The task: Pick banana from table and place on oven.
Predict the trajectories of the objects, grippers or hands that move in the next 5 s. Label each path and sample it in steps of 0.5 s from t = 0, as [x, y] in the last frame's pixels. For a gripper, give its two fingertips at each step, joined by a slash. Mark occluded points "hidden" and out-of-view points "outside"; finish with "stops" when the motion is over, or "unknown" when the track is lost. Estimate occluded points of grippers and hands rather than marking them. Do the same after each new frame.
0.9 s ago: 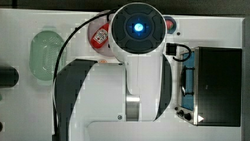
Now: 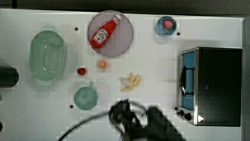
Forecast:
peeled yellow banana: [131, 82] [131, 82] [131, 82] [131, 82] hidden [130, 78] [129, 76] [134, 73] [156, 73] [187, 78] [210, 84]
gripper: [146, 133]/[125, 108] [139, 99]/[126, 82] [138, 97]/[127, 82] [137, 90]/[128, 77] [135, 96]/[128, 85] [132, 85]/[129, 81] [132, 86]/[129, 82] [133, 86]/[128, 80] [148, 85]/[143, 77] [195, 95]/[190, 87] [228, 92]/[223, 87]

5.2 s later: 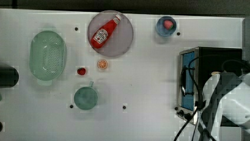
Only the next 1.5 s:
gripper: [228, 95]/[221, 90] [231, 98]/[215, 87] [246, 90]/[224, 77] [210, 82]/[188, 70]

